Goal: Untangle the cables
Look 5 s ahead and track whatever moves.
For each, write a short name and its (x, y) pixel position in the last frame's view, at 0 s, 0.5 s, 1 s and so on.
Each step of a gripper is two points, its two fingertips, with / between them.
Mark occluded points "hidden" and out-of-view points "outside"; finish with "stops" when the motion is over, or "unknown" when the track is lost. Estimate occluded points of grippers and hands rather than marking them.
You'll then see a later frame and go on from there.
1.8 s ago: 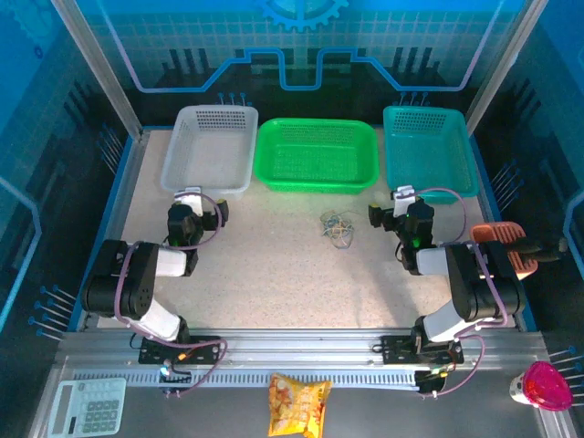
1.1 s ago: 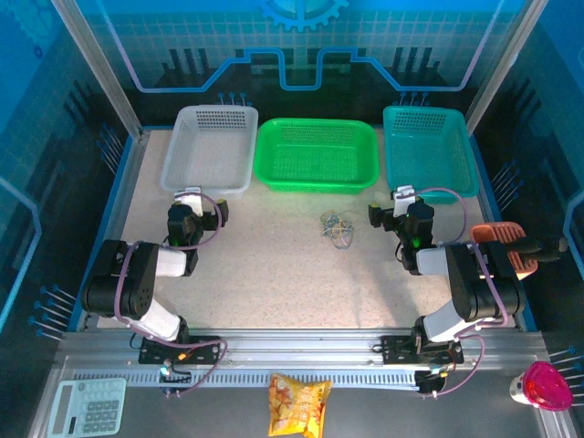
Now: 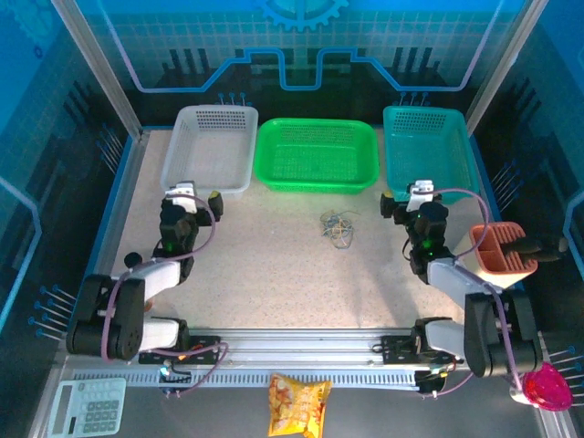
yellow cable: (337, 226) (337, 226) (337, 226) (337, 226) (337, 226) (337, 226) (330, 230) (319, 236) (310, 239) (306, 235) (302, 232)
white cable: (338, 230) (338, 230) (338, 230) (338, 230) (338, 230) (338, 230) (330, 234) (318, 241) (310, 244) (306, 240) (303, 236)
blue cable: (339, 231) (339, 231) (339, 231) (339, 231) (339, 231) (339, 231) (331, 235) (319, 242) (310, 245) (307, 240) (305, 235)
robot's left gripper: (181, 194)/(214, 193) (175, 182)/(203, 171) (215, 208)/(241, 204) (241, 203)/(269, 202) (250, 202)/(278, 202) (253, 203)/(280, 204) (254, 203)/(281, 204) (253, 204)/(281, 205) (243, 213)/(271, 215) (250, 219)/(276, 222) (265, 234)/(289, 240)
robot's right gripper: (390, 192)/(423, 192) (393, 170)/(423, 177) (345, 233)/(369, 230) (333, 218)/(356, 216) (337, 219)/(355, 219) (336, 220)/(348, 220) (336, 218)/(340, 218) (317, 220)/(317, 220) (306, 202)/(306, 202) (302, 198)/(302, 198) (296, 194)/(296, 194)

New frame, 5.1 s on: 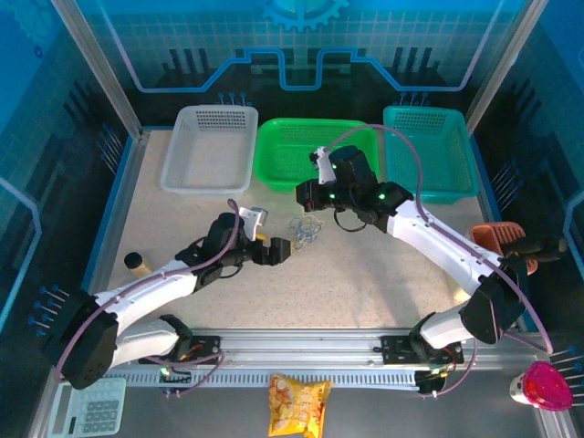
yellow cable: (305, 225) (301, 224) (300, 221) (296, 219) (298, 207) (302, 192) (301, 188) (297, 191) (293, 193) (314, 168) (324, 171)
white cable: (306, 229) (301, 228) (300, 226) (296, 227) (297, 224) (300, 219) (300, 221) (299, 228) (298, 235) (305, 219) (323, 222)
blue cable: (306, 231) (302, 231) (300, 228) (296, 229) (298, 224) (301, 219) (301, 220) (299, 226) (297, 232) (306, 219) (324, 221)
robot's left gripper: (266, 238)/(290, 245) (270, 243)/(294, 249) (277, 239)/(298, 245) (282, 240)/(296, 244) (282, 244)/(295, 247) (282, 245)/(294, 249) (277, 233)/(297, 240) (288, 228)/(307, 235) (291, 238)/(301, 241) (290, 242)/(299, 245) (283, 233)/(301, 239)
robot's right gripper: (296, 193)/(296, 193) (294, 190)/(294, 190) (292, 190)/(292, 190) (291, 189)/(291, 189) (295, 169)/(295, 169) (303, 129)/(303, 129) (302, 135)/(302, 135) (282, 150)/(282, 150) (287, 124)/(287, 124) (328, 75)/(328, 75) (326, 91)/(326, 91)

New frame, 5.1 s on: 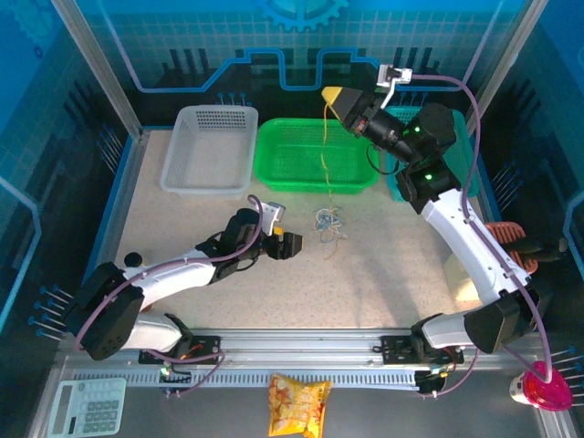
yellow cable: (326, 173) (300, 174) (304, 159) (325, 132) (364, 115) (392, 117) (427, 116) (411, 153) (401, 166) (397, 170) (393, 174)
white cable: (328, 224) (303, 227) (297, 233) (294, 239) stops
blue cable: (328, 223) (303, 226) (296, 233) (293, 239) (293, 242) stops
robot's left gripper: (283, 231)/(302, 238) (291, 228)/(311, 237) (295, 233)/(302, 236) (291, 241)/(297, 243) (285, 232)/(306, 239) (288, 215)/(313, 224) (286, 207)/(312, 216) (285, 204)/(311, 214) (283, 202)/(309, 212) (278, 200)/(304, 210) (277, 201)/(303, 209)
robot's right gripper: (325, 92)/(325, 92) (302, 102)/(302, 102) (293, 87)/(293, 87) (364, 10)/(364, 10) (390, 16)/(390, 16) (427, 27)/(427, 27) (466, 19)/(466, 19) (428, 94)/(428, 94) (423, 108)/(423, 108) (418, 101)/(436, 112) (387, 134)/(406, 143)

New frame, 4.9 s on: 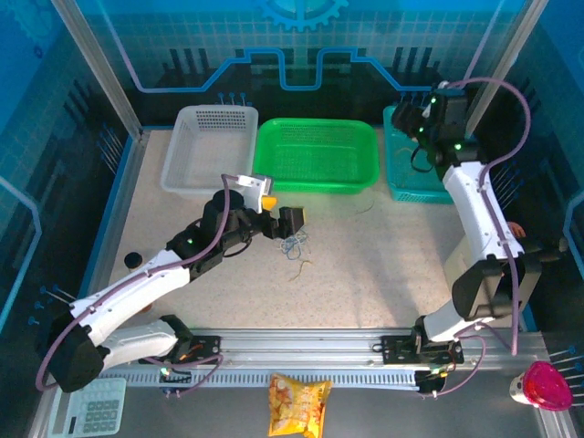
yellow cable: (393, 173) (393, 175) (392, 176) (393, 176) (393, 174) (397, 170) (402, 165) (400, 168) (394, 169) (380, 175) (378, 177)
white plastic basket: (211, 150) (211, 150) (211, 150) (211, 150) (211, 150) (211, 150) (211, 150) (211, 150) (209, 150) (193, 147) (192, 147)
green plastic basket: (316, 155) (316, 155) (316, 155) (316, 155) (316, 155) (316, 155) (316, 155) (316, 155) (310, 154) (293, 156) (293, 156)
teal plastic basket: (429, 153) (429, 153) (429, 153) (429, 153) (430, 154) (429, 154) (428, 154) (427, 155) (420, 156) (403, 168) (401, 168)
robot's right gripper: (400, 113)/(419, 123) (375, 194)/(395, 205) (369, 207)/(386, 215) (369, 204)/(378, 209) (371, 204)/(371, 204) (379, 171)/(379, 171) (413, 155)/(413, 155) (408, 178)/(408, 178) (382, 180)/(382, 180) (362, 189)/(362, 189) (362, 167)/(378, 173)

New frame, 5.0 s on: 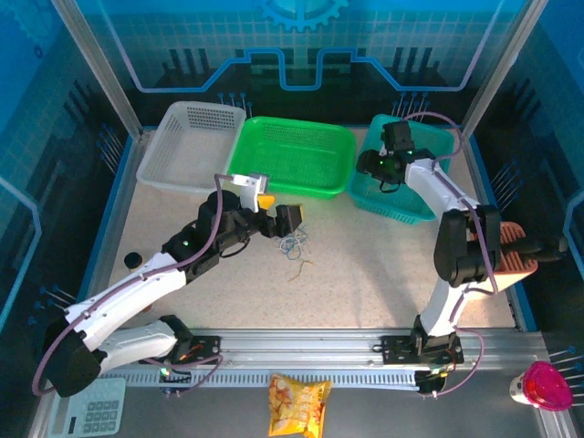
white cable: (294, 244) (294, 244) (294, 244) (294, 244) (294, 244) (294, 243) (295, 239) (297, 235) (295, 230) stops
robot's left gripper: (275, 199)/(301, 207) (275, 199)/(301, 206) (260, 210)/(288, 210) (264, 240)/(279, 239) (277, 247)/(288, 246) (285, 243)/(285, 243) (295, 222)/(295, 222) (300, 214)/(300, 214) (295, 207)/(295, 207) (300, 203)/(300, 203) (302, 189)/(303, 189)
robot's right gripper: (362, 167)/(378, 173) (363, 165)/(381, 171) (323, 224)/(341, 225) (322, 237)/(340, 238) (327, 220)/(345, 222) (329, 218)/(347, 220) (323, 211)/(340, 212) (314, 207)/(326, 205) (313, 224)/(327, 222) (296, 222)/(309, 220) (299, 229)/(304, 229)

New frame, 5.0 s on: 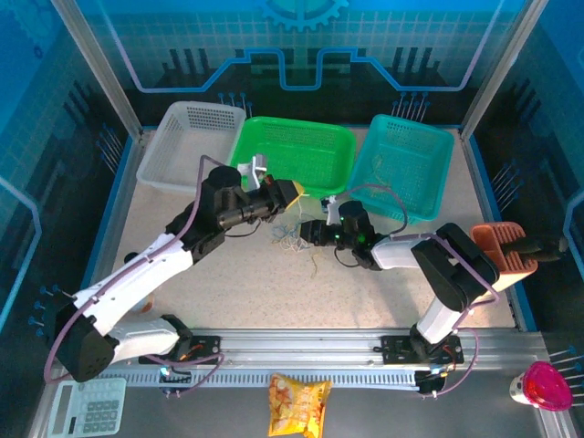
white cable: (296, 229) (296, 217) (296, 206) (297, 194) (283, 217) (290, 221) (296, 219) (300, 217) (297, 219) (297, 220) (298, 208)
blue cable: (289, 235) (295, 228) (300, 222) (306, 216) (286, 235) (297, 243) (305, 241) (306, 236) (299, 243) (297, 244) (304, 243)
robot's left gripper: (302, 189)/(303, 189) (299, 158)/(299, 158) (295, 142)/(295, 141) (278, 113)/(278, 113) (292, 164)/(292, 164) (290, 162)/(290, 162) (289, 159)/(289, 159) (289, 157)/(289, 157) (289, 155)/(289, 155) (289, 154)/(289, 154) (288, 140)/(288, 139)
robot's right gripper: (299, 229)/(304, 229) (302, 231)/(307, 231) (308, 236)/(308, 236) (305, 240)/(306, 240) (299, 232)/(312, 230) (294, 236)/(308, 229) (276, 235)/(292, 226) (288, 225)/(305, 218) (290, 220)/(305, 213) (288, 226)/(304, 218) (292, 217)/(296, 216)

